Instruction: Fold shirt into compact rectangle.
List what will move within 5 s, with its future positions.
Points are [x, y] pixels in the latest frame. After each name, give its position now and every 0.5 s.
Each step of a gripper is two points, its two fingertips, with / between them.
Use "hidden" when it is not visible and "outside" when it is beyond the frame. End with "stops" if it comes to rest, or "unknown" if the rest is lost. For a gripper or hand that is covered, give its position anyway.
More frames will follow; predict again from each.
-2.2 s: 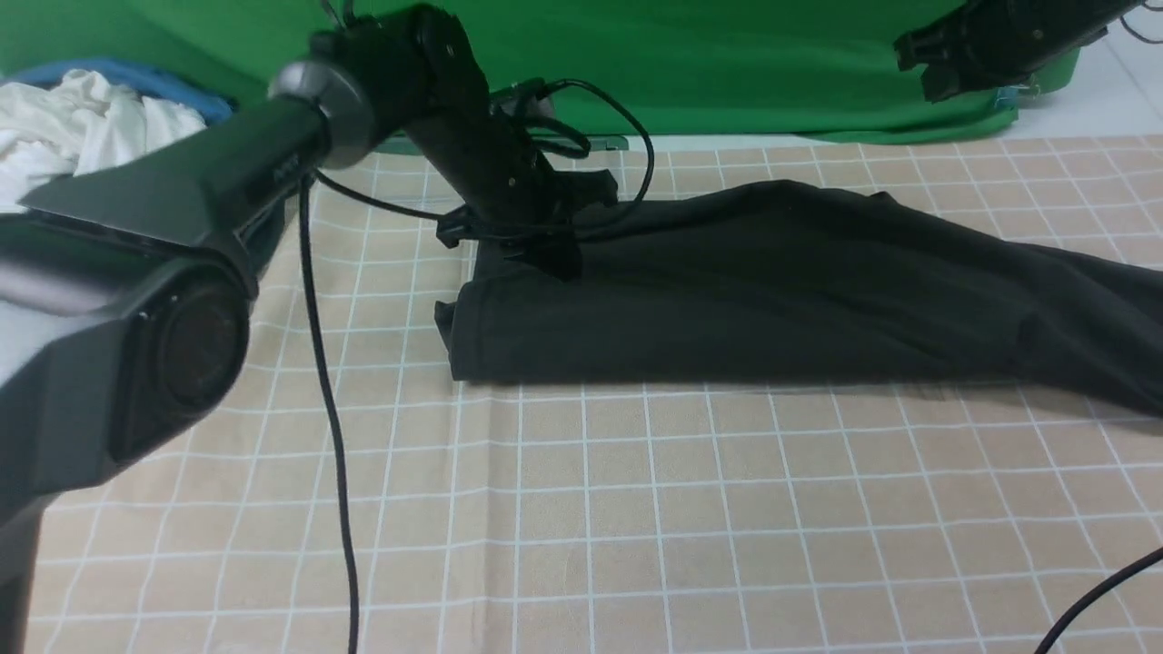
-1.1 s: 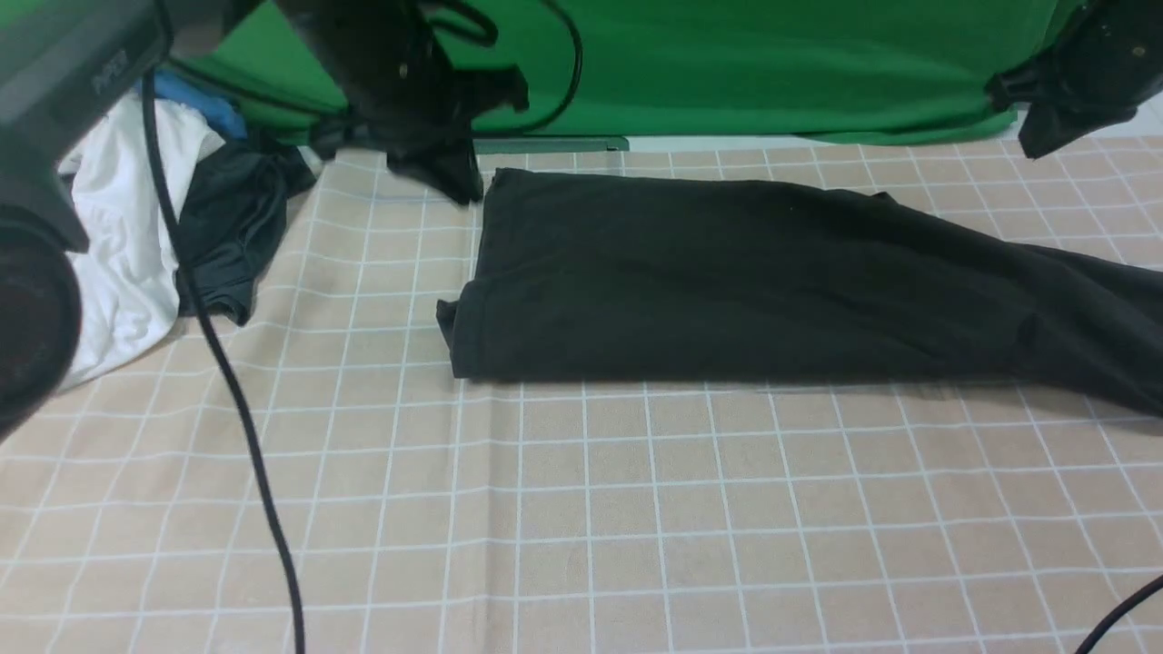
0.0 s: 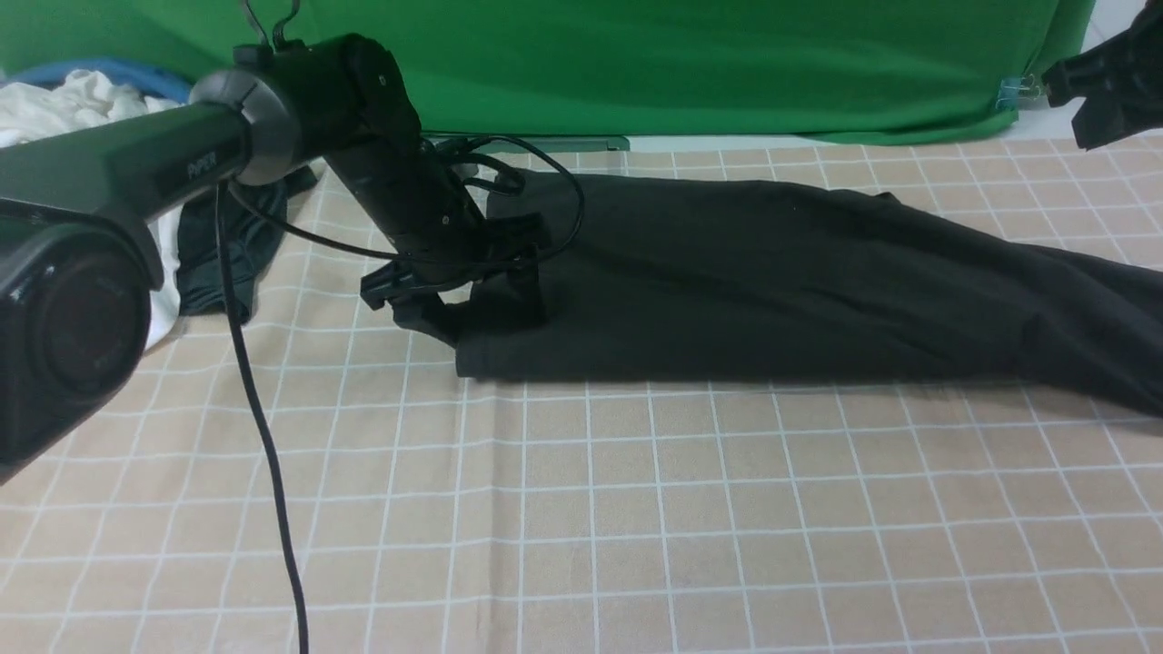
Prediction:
dark grey shirt: [796, 292] [803, 296] [763, 325] [736, 339] [730, 340] [707, 362] [643, 488] [617, 532] stops
robot's left gripper: [473, 340]/[541, 319] [511, 338]/[524, 333] [417, 333]/[431, 328] [378, 372]/[393, 369] [375, 369]/[390, 366] [330, 378]/[346, 377] [251, 477]/[270, 475] [189, 611]/[209, 609] [205, 594]/[225, 592] [128, 523]/[212, 516] [205, 443]/[277, 427]
robot's right gripper: [1083, 136]/[1087, 135] [1093, 169]/[1097, 169] outside [1152, 343]/outside [1117, 358]/outside [1140, 365]/[1154, 367] outside outside outside outside [1146, 555]/[1150, 555]

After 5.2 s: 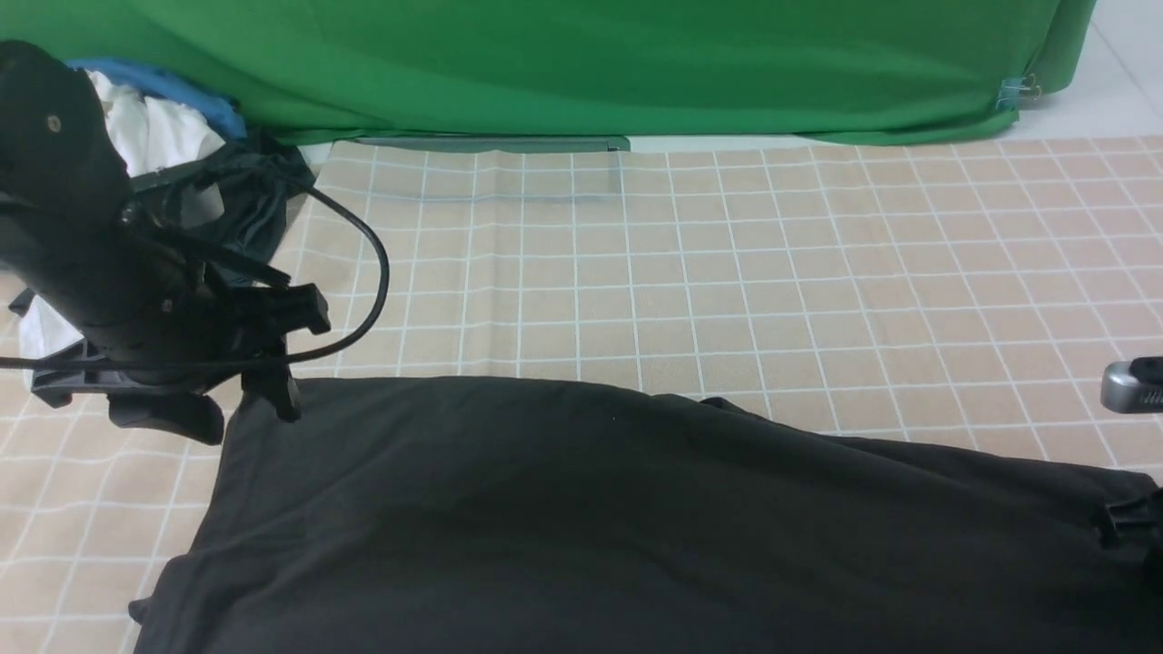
dark grey shirt: [614, 530] [614, 530] [614, 530] [640, 524] [642, 516] [547, 521] [494, 523] [482, 523] stops
robot's left gripper: [223, 424]/[285, 408] [226, 423]/[284, 409] [233, 408]/[289, 393] [233, 406]/[288, 391] [221, 290]/[273, 282] [156, 59]/[158, 58] stops
robot's right gripper: outside outside [1139, 579]/outside outside [1117, 379]/[1139, 380] [538, 393]/[559, 391] [322, 457]/[343, 453] [222, 466]/[270, 458] [318, 495]/[338, 487] outside [513, 330]/[518, 327]

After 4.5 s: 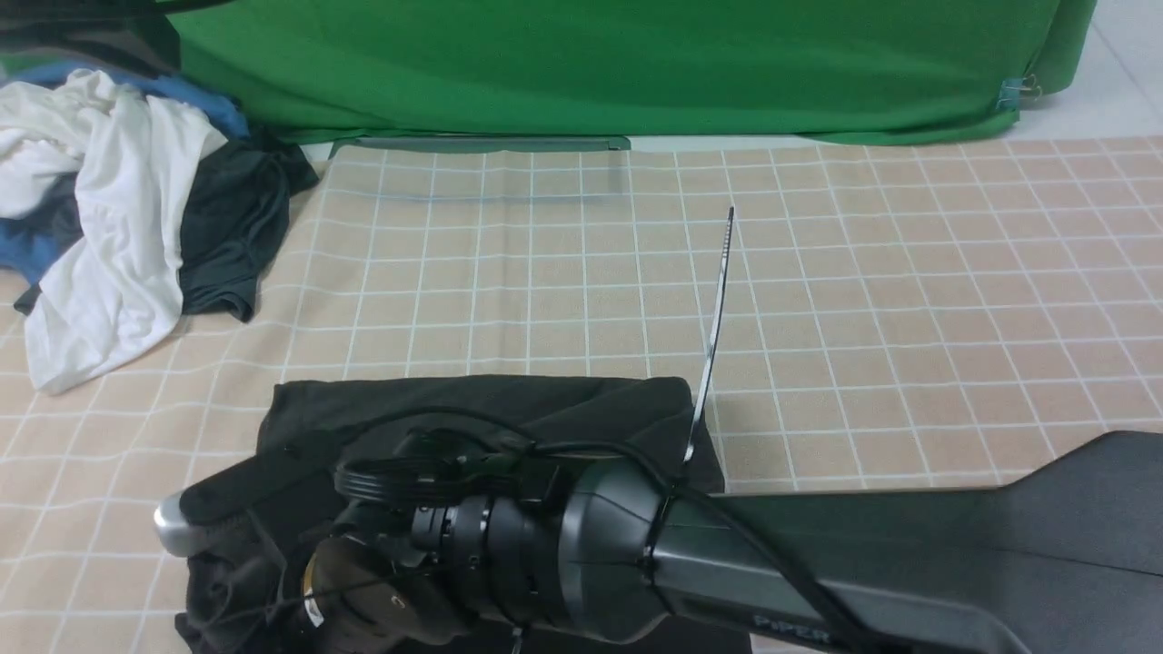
robot's left gripper: [154, 53]/[157, 53] [152, 53]/[155, 53] [154, 53]/[157, 53] [155, 53]/[158, 53] [158, 29]/[161, 29] [158, 27]/[161, 26] [157, 40]/[160, 40] [136, 41]/[139, 41] [87, 155]/[90, 154] [151, 401]/[153, 400] [122, 441]/[125, 440]
robot's right gripper: outside [513, 330]/[518, 327] outside outside outside [1161, 476]/outside outside outside outside stops

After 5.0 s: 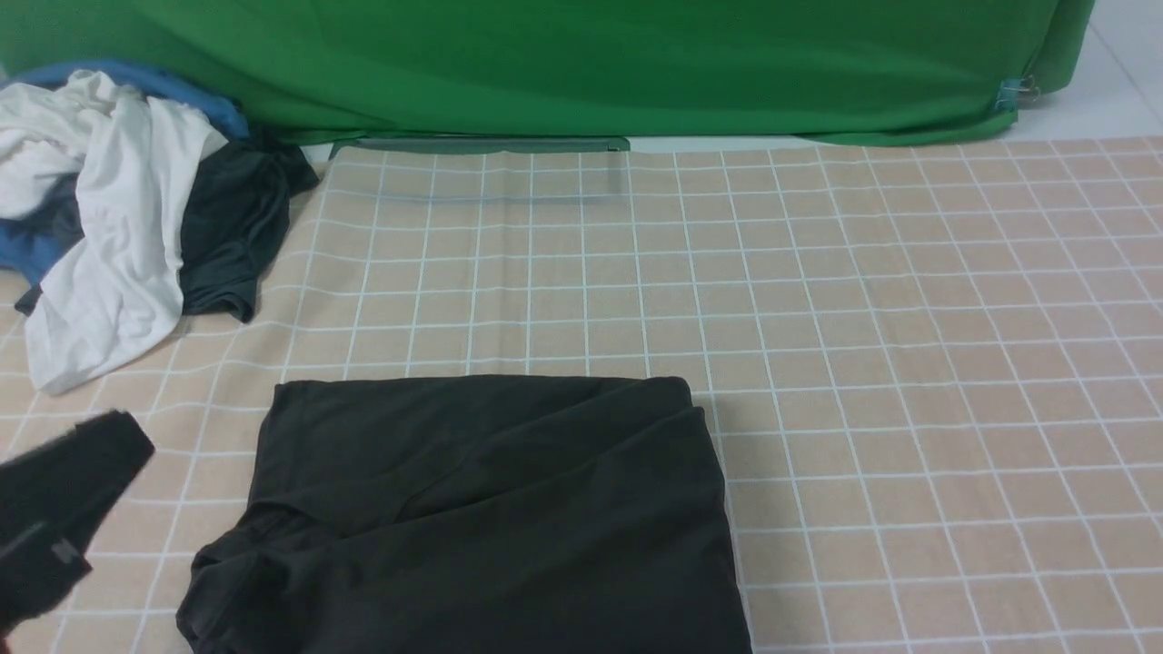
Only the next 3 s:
robot's left gripper: [122, 441]/[125, 440] [10, 346]/[14, 346] [48, 436]/[51, 436] [89, 570]/[92, 570] stops

